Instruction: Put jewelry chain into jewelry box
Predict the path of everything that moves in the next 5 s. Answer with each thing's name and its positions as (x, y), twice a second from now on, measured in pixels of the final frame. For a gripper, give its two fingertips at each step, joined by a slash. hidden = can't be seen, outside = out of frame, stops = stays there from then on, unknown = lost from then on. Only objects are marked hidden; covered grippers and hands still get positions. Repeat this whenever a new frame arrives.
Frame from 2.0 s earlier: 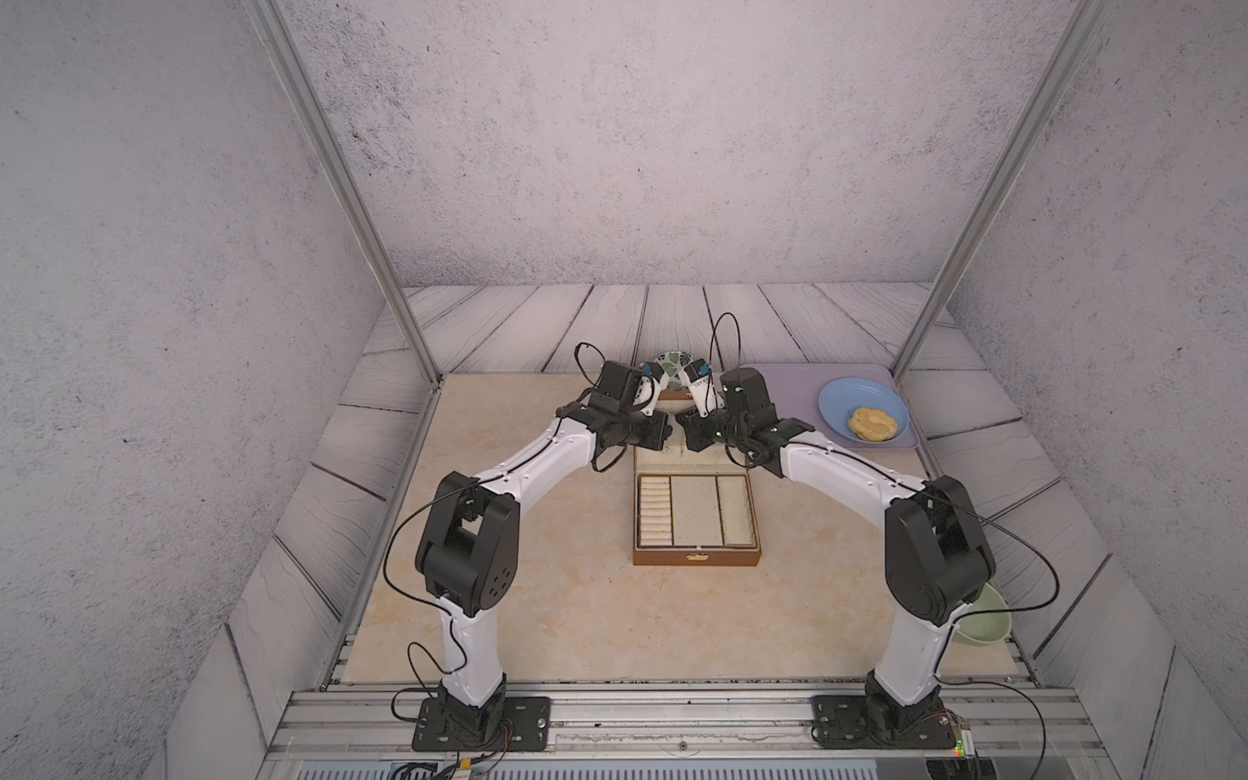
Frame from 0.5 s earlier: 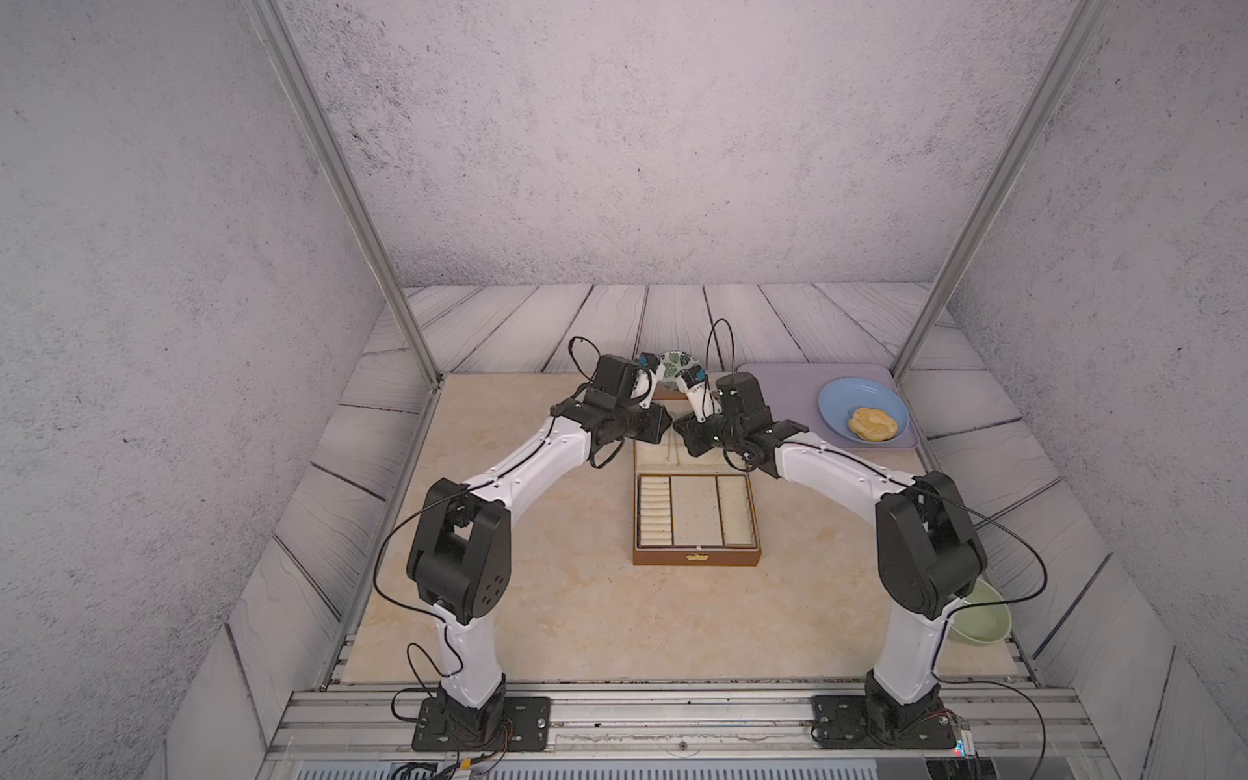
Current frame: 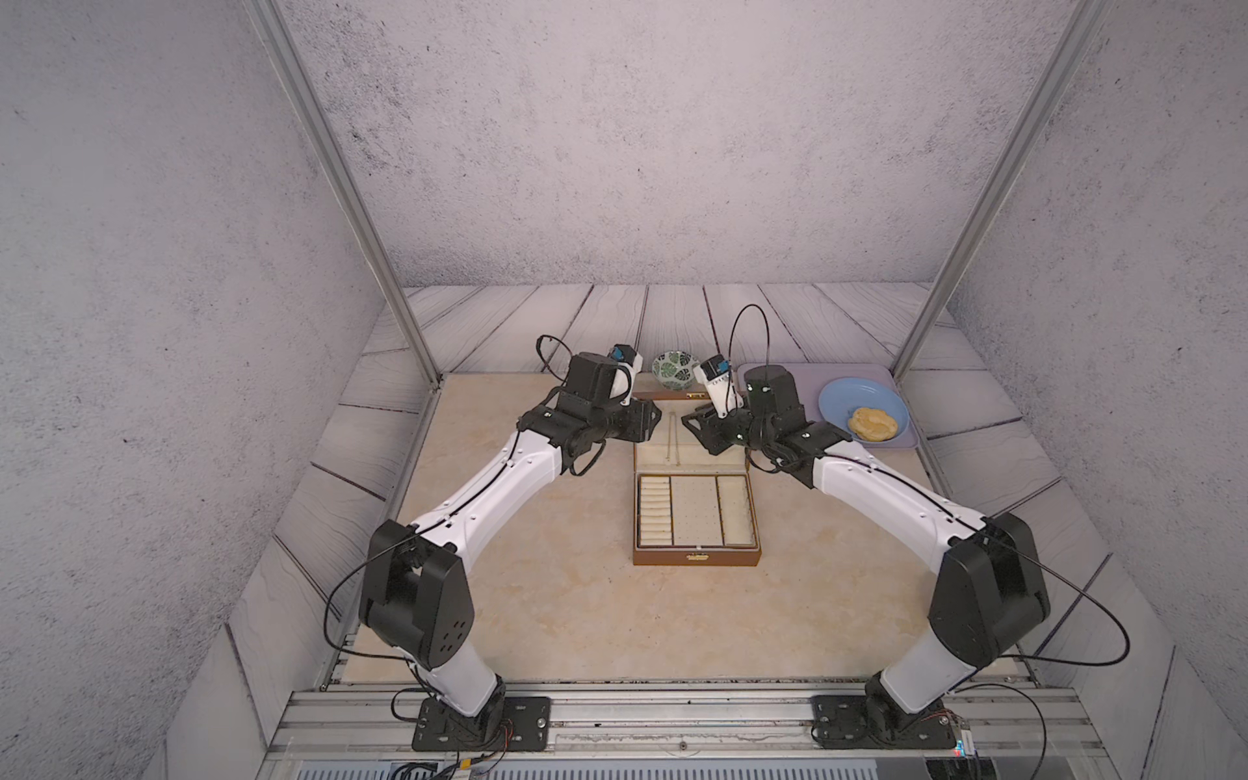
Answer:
robot's left gripper: (636, 411)/(659, 414) (596, 457)/(641, 457) (592, 458)/(638, 459) (592, 458)/(638, 459) (592, 458)/(638, 459) (591, 459)/(636, 459) (593, 463)/(637, 457) (594, 466)/(637, 457) (593, 480)/(635, 466) stops
robot's right gripper: (682, 420)/(696, 412) (674, 410)/(702, 380) (669, 419)/(690, 387) (671, 413)/(691, 385) (674, 405)/(690, 384) (683, 403)/(705, 383) (701, 436)/(722, 426) (689, 457)/(701, 455) (679, 456)/(691, 455) stops

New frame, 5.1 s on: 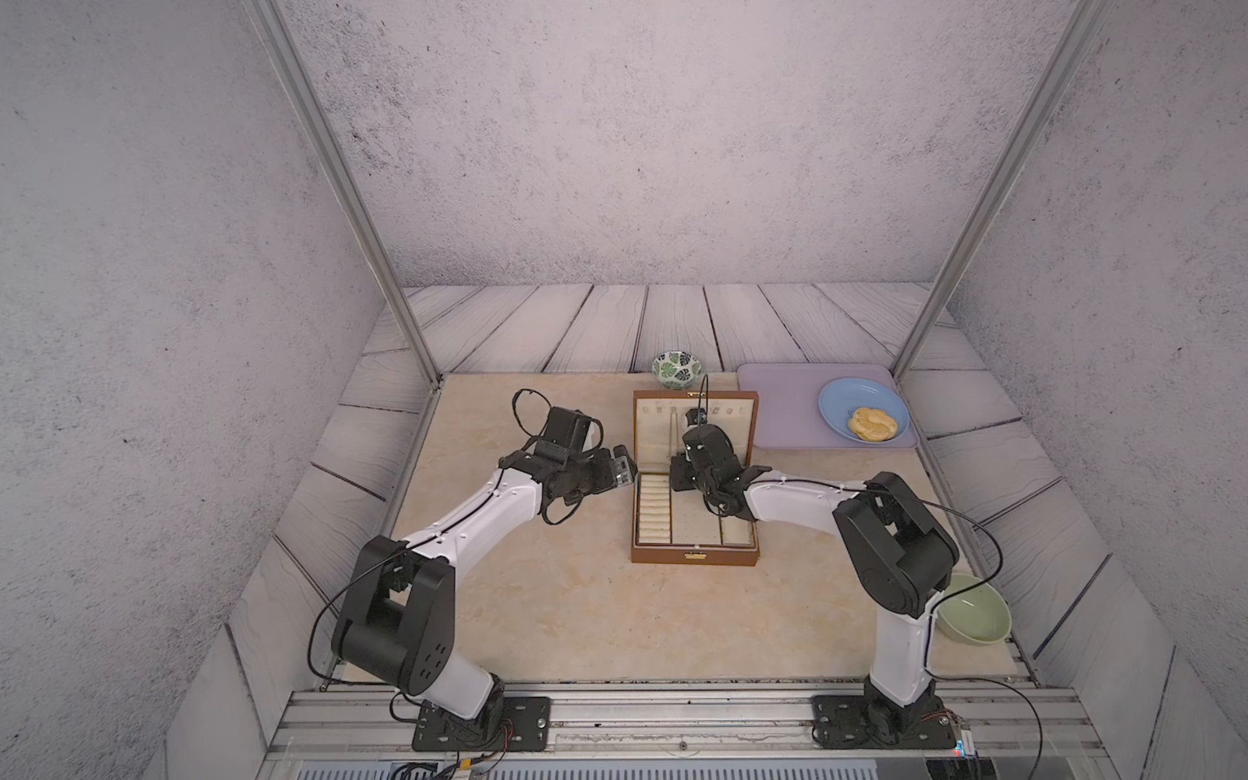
robot's right gripper: (675, 460)/(685, 459) (679, 456)/(680, 456) (690, 441)/(691, 441) (703, 435)/(704, 435) (708, 432)/(709, 432) (716, 423)/(717, 423) (713, 426)/(719, 426) (708, 431)/(725, 430) (715, 433)/(729, 439) (715, 435)/(724, 445) (717, 442)/(724, 452)

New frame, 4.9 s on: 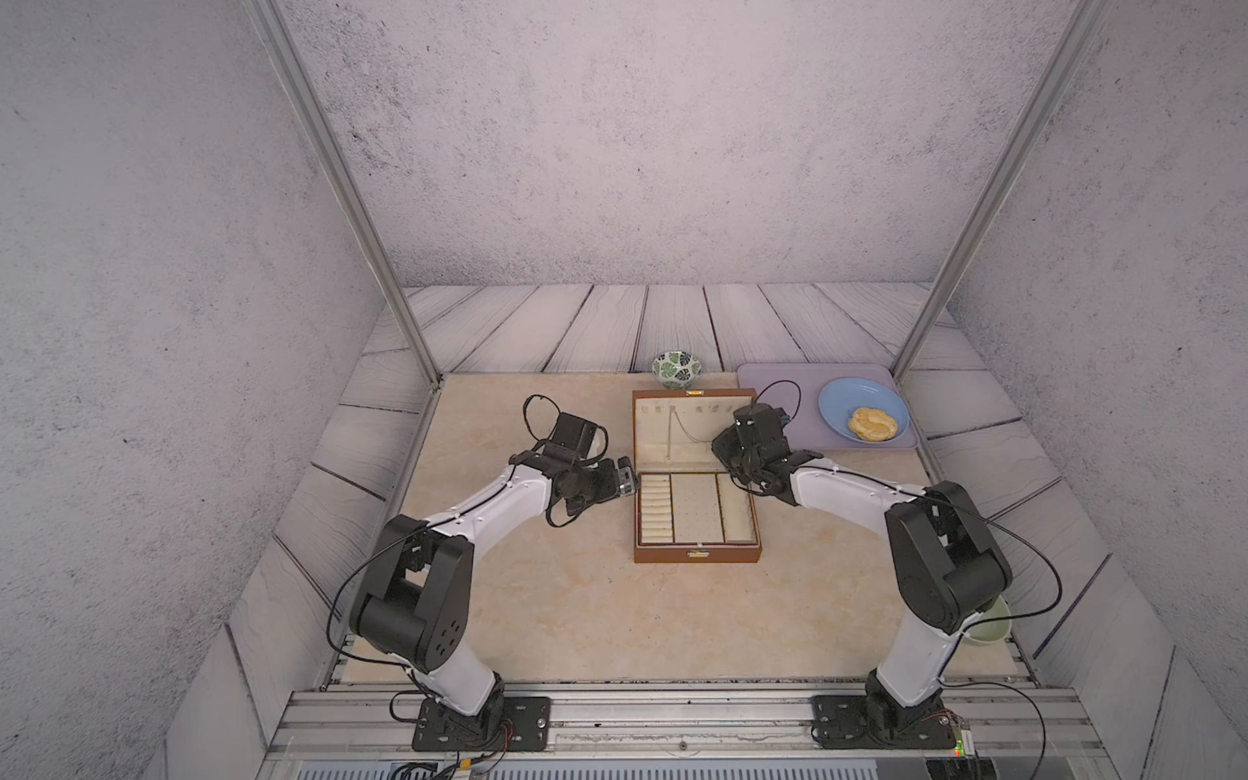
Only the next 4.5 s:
robot's left gripper: (597, 499)/(639, 483) (597, 499)/(639, 483) (597, 499)/(639, 483) (597, 499)/(639, 483) (593, 498)/(635, 484) (556, 464)/(604, 453) (469, 464)/(519, 456) (468, 473)/(516, 469) (476, 476)/(524, 473) (480, 478)/(527, 476)
robot's right gripper: (716, 439)/(724, 449) (719, 441)/(723, 447) (722, 445)/(723, 446) (734, 443)/(735, 444) (733, 436)/(744, 446) (771, 434)/(819, 452) (821, 450)/(875, 460) (836, 462)/(888, 470) (816, 478)/(866, 482) (815, 474)/(865, 477)

